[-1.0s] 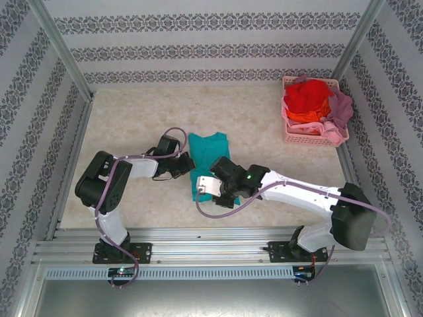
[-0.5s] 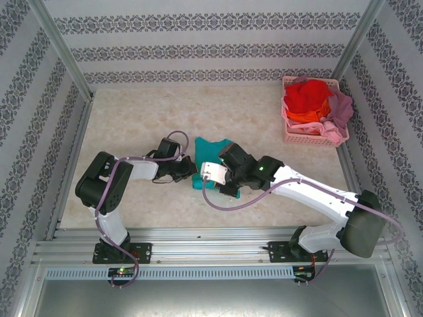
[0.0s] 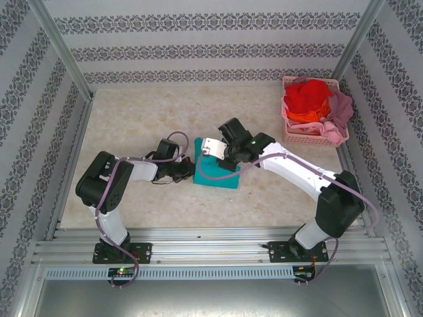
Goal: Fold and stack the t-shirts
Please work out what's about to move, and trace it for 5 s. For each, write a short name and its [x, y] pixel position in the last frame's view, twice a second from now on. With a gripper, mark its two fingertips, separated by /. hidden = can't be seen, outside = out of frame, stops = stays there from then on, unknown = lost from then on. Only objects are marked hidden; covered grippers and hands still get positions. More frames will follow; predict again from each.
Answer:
robot's left gripper: [197, 173]/[197, 173] [198, 172]/[198, 172] [197, 172]/[197, 172] [197, 172]/[197, 172] [197, 172]/[197, 172] [197, 172]/[197, 172] [187, 174]/[193, 170] [185, 152]/[196, 148] [190, 160]/[194, 159] [184, 156]/[198, 153] [194, 174]/[197, 173]
robot's right gripper: [219, 158]/[219, 158] [215, 144]/[215, 143] [211, 139]/[211, 138] [212, 139]/[213, 139] [214, 139]/[214, 138] [213, 144]/[218, 132] [227, 129]/[244, 120] [230, 142]/[243, 144] [229, 142]/[236, 144] [234, 143]/[243, 145] [228, 158]/[235, 159]

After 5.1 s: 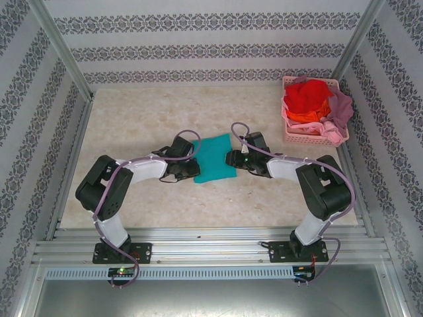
teal t-shirt: [214, 158] [214, 156] [214, 156] [214, 156] [181, 156] [141, 156] [100, 155] stops
robot's left gripper: [195, 173]/[197, 172] [195, 168]/[197, 168] [185, 156]/[205, 155] [217, 155]/[237, 160] [177, 159]/[198, 164] [123, 156]/[145, 157] [100, 158]/[122, 155] [121, 153]/[144, 150] [122, 154]/[146, 154] [122, 152]/[144, 151] [124, 149]/[146, 148]
robot's right gripper: [228, 158]/[234, 160] [229, 158]/[232, 159] [242, 151]/[254, 155] [274, 159]/[287, 166] [267, 164]/[281, 170] [261, 158]/[274, 164] [257, 158]/[271, 163] [260, 153]/[281, 158] [277, 139]/[301, 142] [277, 144]/[299, 146] [277, 143]/[299, 144]

